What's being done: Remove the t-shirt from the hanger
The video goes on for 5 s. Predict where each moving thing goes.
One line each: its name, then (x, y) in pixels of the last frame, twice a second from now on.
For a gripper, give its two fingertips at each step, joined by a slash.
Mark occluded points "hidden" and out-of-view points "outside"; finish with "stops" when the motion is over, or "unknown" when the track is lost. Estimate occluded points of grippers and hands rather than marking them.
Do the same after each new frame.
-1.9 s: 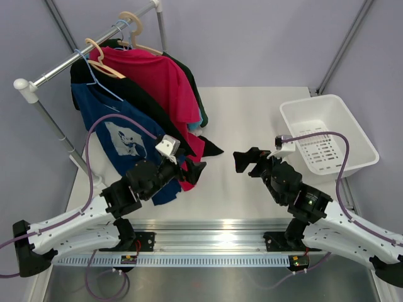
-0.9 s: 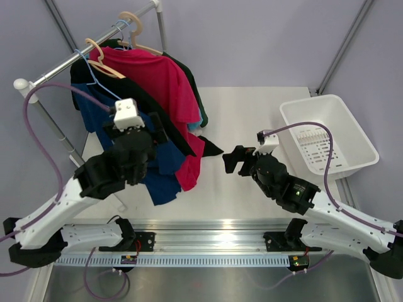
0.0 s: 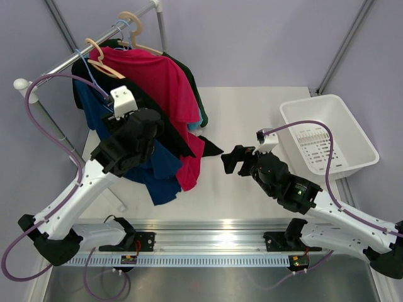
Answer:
blue t-shirt: (132, 143) (133, 146) (130, 148) (126, 148) (123, 149) (123, 159) (126, 173) (142, 182) (146, 191) (148, 194) (182, 201)
light blue wire hanger: (105, 93) (105, 90) (95, 85) (87, 89) (81, 94) (86, 110) (106, 139) (138, 161) (147, 170) (153, 175) (208, 181)
black t-shirt: (132, 108) (133, 113) (130, 117) (132, 116) (133, 116) (135, 115) (138, 114) (135, 108) (131, 107) (134, 108) (136, 109)
robot's left gripper: (115, 122)/(134, 114) (119, 117)/(119, 117) (112, 113)/(112, 113) (95, 120)/(95, 120) (95, 131)/(96, 131) (94, 145)/(95, 145) (103, 172)/(104, 172) (122, 197)/(123, 197) (131, 202)/(131, 202) (132, 201)/(135, 205) (119, 195)/(124, 223)
robot's right gripper: (223, 155)/(244, 154) (223, 156)/(244, 154) (223, 155)/(244, 154) (225, 155)/(247, 153) (226, 155)/(247, 153) (226, 155)/(248, 154) (220, 163)/(240, 156) (185, 143)/(201, 130) (137, 148)/(151, 136) (145, 150)/(145, 150) (204, 164)/(204, 164)

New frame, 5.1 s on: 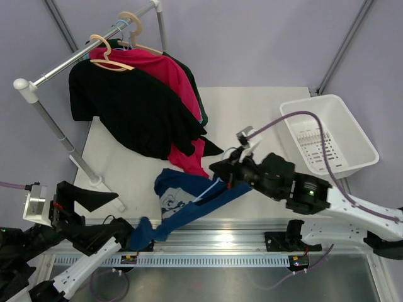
blue t-shirt: (188, 203) (245, 191) (230, 191) (233, 188) (240, 181) (246, 178) (260, 203) (261, 206) stops
light blue wire hanger: (217, 182) (287, 158) (259, 160) (267, 154) (288, 149) (300, 149) (263, 173) (237, 185) (227, 178) (223, 177) (218, 176)
robot's left gripper: (118, 195)/(123, 223) (165, 165)/(175, 182) (183, 160)/(192, 177) (185, 161)/(195, 177) (187, 165)/(187, 165) (176, 153)/(176, 153) (177, 155)/(189, 172) (181, 161)/(190, 181) (193, 176)/(197, 189) (196, 185)/(196, 186) (192, 187)/(192, 187)
robot's right gripper: (211, 165)/(211, 165) (284, 136)/(284, 136) (250, 135)/(250, 135) (262, 128)/(262, 128) (286, 124)/(286, 124) (341, 132)/(341, 132) (275, 143)/(275, 143) (237, 155)/(237, 155) (230, 150)/(230, 150) (228, 149)/(228, 149) (211, 154)/(235, 144)

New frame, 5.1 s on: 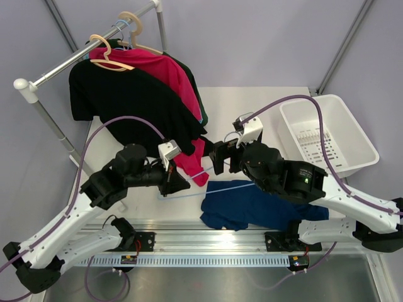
light blue wire hanger: (217, 176) (187, 163) (144, 155) (97, 150) (87, 134) (84, 117) (81, 105) (74, 94) (74, 91) (81, 95) (86, 97)
robot's left gripper: (190, 185)/(190, 185) (168, 184)/(168, 184) (120, 181)/(121, 182) (86, 182)/(87, 182) (103, 161)/(103, 161) (91, 144)/(91, 144) (92, 135)/(93, 135) (92, 125)/(92, 125) (91, 121)/(92, 121) (94, 123)/(98, 121) (96, 126)/(125, 116)
robot's right gripper: (211, 153)/(236, 143) (243, 147)/(268, 140) (264, 145)/(289, 141) (262, 145)/(288, 141) (254, 148)/(281, 143) (251, 150)/(277, 144) (253, 151)/(278, 146) (249, 152)/(275, 146) (253, 152)/(278, 146) (254, 154)/(278, 147) (255, 160)/(278, 154)

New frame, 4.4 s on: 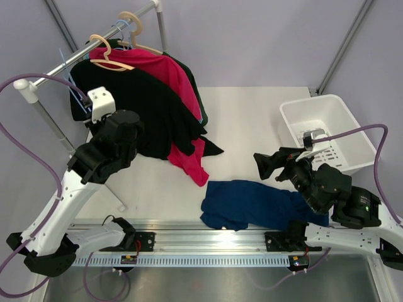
blue t-shirt: (261, 206) (261, 206) (261, 206) (258, 207) (256, 201) (271, 168) (299, 100) (365, 87) (360, 103) (321, 128) (317, 142)
light blue wire hanger: (80, 94) (85, 97) (91, 99) (87, 99) (88, 101) (91, 98) (90, 99) (92, 105) stops
robot's left gripper: (94, 123)/(97, 122) (91, 127)/(121, 117) (157, 135)/(181, 137) (162, 146)/(182, 149) (174, 156)/(193, 161) (178, 159)/(196, 167) (180, 160)/(198, 169) stops
robot's right gripper: (254, 153)/(279, 147) (257, 158)/(280, 152) (227, 196)/(249, 191) (222, 205)/(244, 203) (223, 195)/(226, 195) (255, 138)/(260, 140) (303, 82)/(308, 85) (382, 48)/(387, 52) (354, 63)/(359, 65) (324, 113)/(328, 115) (308, 109)/(326, 122)

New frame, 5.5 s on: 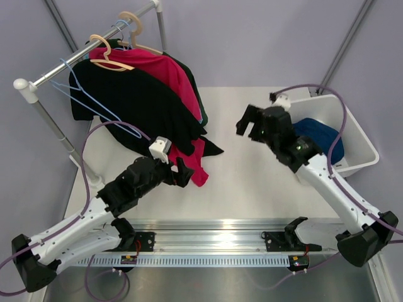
robot's left gripper: (174, 163)/(194, 170) (148, 129)/(173, 128) (140, 97)/(168, 87) (137, 93)/(164, 81) (126, 92)/(150, 77) (129, 84)/(154, 69) (137, 86)/(160, 74) (128, 88)/(150, 76) (125, 87)/(139, 80) (128, 88)/(142, 81) (133, 86)/(137, 84)
robot's right gripper: (239, 124)/(261, 130) (215, 160)/(234, 159) (213, 162)/(230, 159) (212, 164)/(228, 161) (212, 164)/(228, 161) (211, 166)/(227, 162) stops

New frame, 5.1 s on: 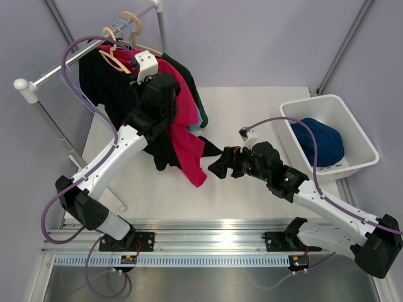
black t-shirt: (129, 106) (126, 107) (128, 124) (131, 135) (133, 144) (133, 156) (144, 167) (147, 169) (148, 174) stops
wooden hanger: (115, 57) (103, 55) (96, 61) (109, 72) (121, 84) (135, 111) (159, 145) (163, 149) (163, 151) (158, 152) (156, 150)
robot's left gripper: (132, 86)/(137, 84) (119, 86)/(124, 84) (108, 94)/(113, 92) (114, 108)/(120, 106) (120, 114)/(125, 113) (134, 142)/(138, 143) (146, 174)/(148, 175) (151, 177)/(153, 179) (152, 182)/(153, 183) (150, 185)/(150, 187) (151, 185)/(151, 186)
robot's right gripper: (209, 167)/(225, 164) (209, 168)/(225, 164) (208, 169)/(224, 165) (208, 169)/(224, 165) (209, 168)/(224, 164) (214, 166)/(230, 161) (231, 153)/(241, 136) (194, 169)/(203, 146) (167, 153)/(181, 136) (161, 144)/(173, 131) (155, 140)/(160, 135)

